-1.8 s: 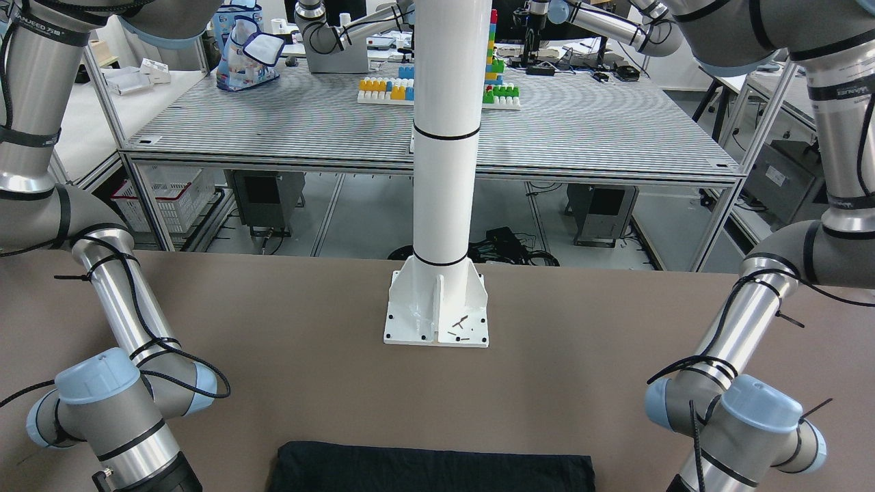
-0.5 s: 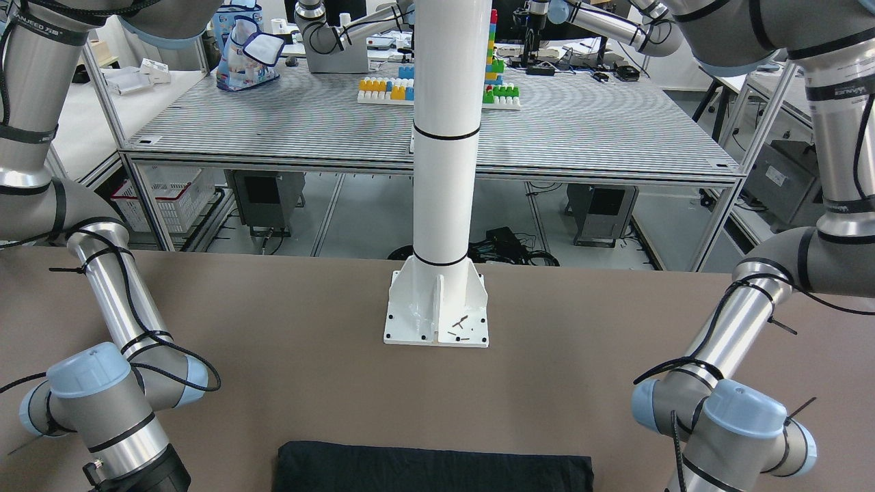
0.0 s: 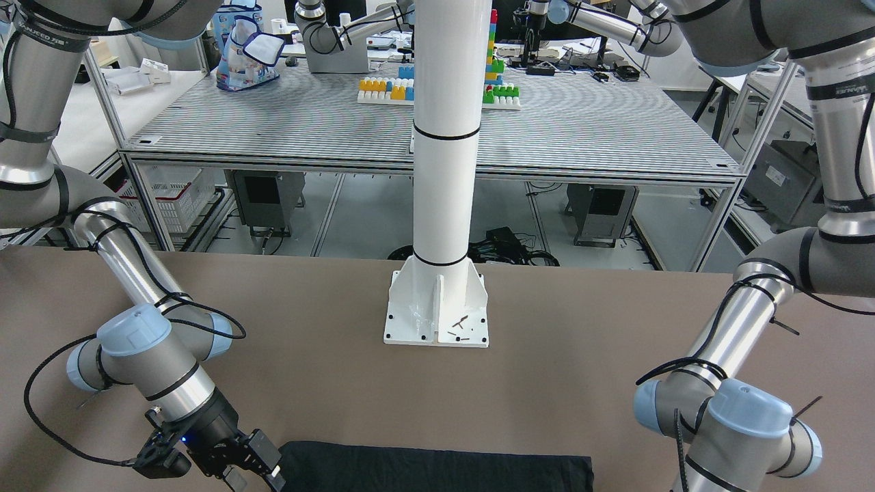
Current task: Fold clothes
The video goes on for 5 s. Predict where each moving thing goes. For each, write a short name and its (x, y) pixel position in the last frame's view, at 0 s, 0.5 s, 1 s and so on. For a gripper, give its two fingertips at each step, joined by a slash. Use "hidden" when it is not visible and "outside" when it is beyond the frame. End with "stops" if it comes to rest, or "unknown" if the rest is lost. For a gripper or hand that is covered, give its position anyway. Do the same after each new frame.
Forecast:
black garment: (432, 470) (432, 470) (432, 470) (432, 470) (431, 469) (412, 457) (405, 443) (407, 429) stops
left gripper: (245, 491)/(282, 488) (250, 469)/(287, 470) (270, 453)/(301, 447) (287, 447)/(302, 443) (300, 439)/(306, 436) (321, 399)/(325, 395) (348, 361)/(352, 356) (380, 326)/(385, 322) (353, 341)/(379, 334) (317, 369)/(352, 360) (284, 396)/(320, 384)

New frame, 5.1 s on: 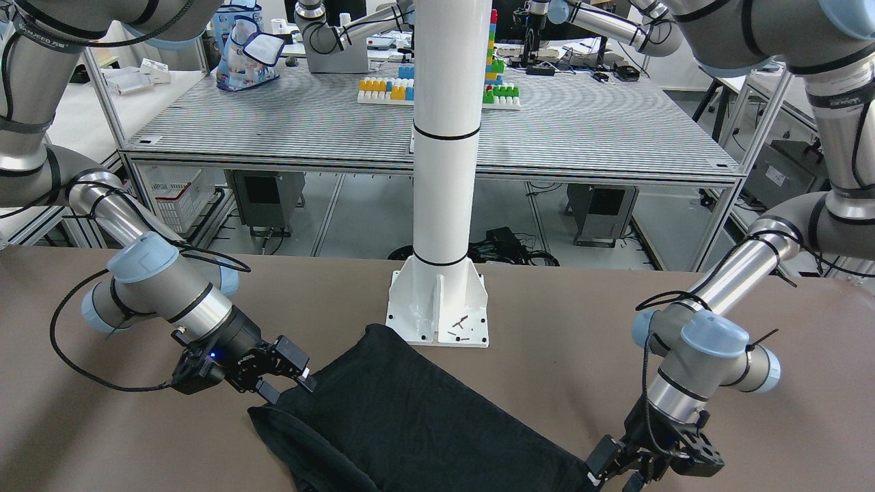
left gripper: (276, 402)/(313, 390) (271, 408)/(309, 395) (267, 413)/(305, 401) (264, 417)/(302, 405) (263, 417)/(301, 405) (263, 417)/(301, 405) (262, 417)/(301, 405) (261, 417)/(301, 406) (261, 417)/(301, 406) (261, 417)/(301, 406) (268, 438)/(312, 427)
right gripper: (589, 484)/(626, 491) (580, 473)/(617, 483) (572, 463)/(607, 475) (568, 458)/(599, 470) (572, 461)/(592, 469) (576, 464)/(585, 469) outside outside outside outside outside

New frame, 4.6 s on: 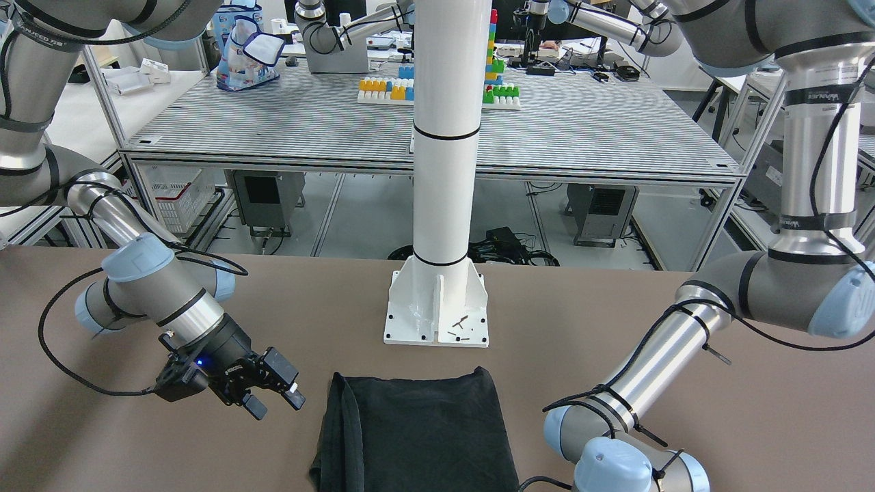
left gripper: (261, 417)/(301, 406) (271, 447)/(317, 436) (281, 477)/(333, 466) outside outside outside outside outside outside outside outside

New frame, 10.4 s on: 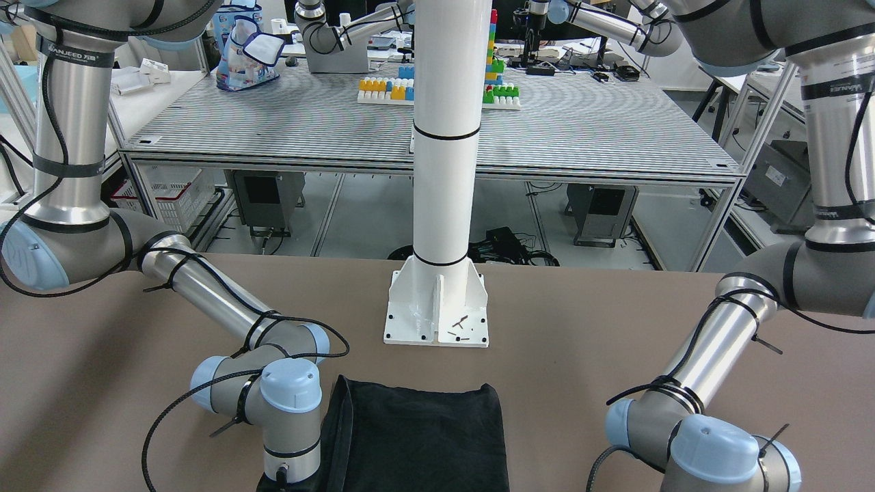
left gripper: outside outside outside (314, 489)/(368, 482) (315, 482)/(365, 474) (315, 473)/(363, 466) (314, 463)/(357, 458) (311, 448)/(345, 453) (320, 430)/(353, 433) (328, 411)/(361, 412) (335, 401)/(368, 402)

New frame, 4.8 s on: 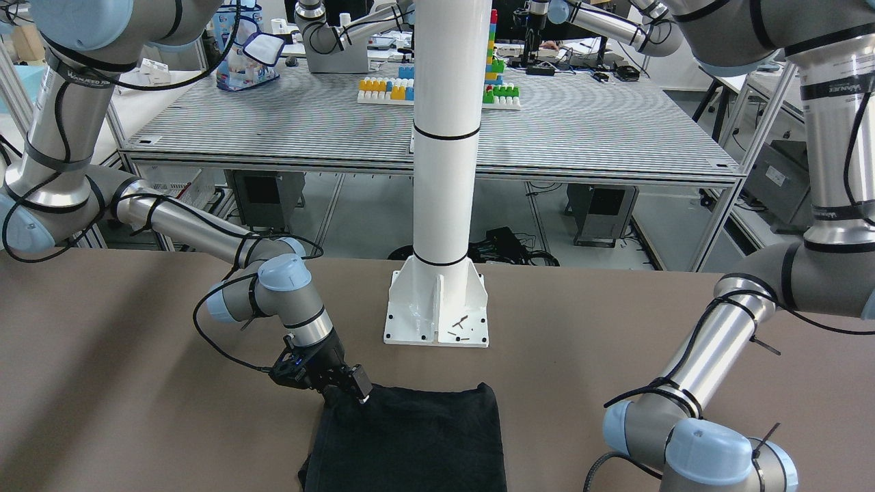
left gripper: (332, 402)/(365, 402) (338, 401)/(372, 402) (348, 398)/(381, 401) (360, 398)/(387, 401) (370, 402)/(386, 404) (379, 406)/(386, 406) stops
right gripper: outside outside outside outside outside outside outside (486, 411)/(521, 421) (487, 399)/(522, 410) (491, 394)/(519, 403) (499, 397)/(513, 403)

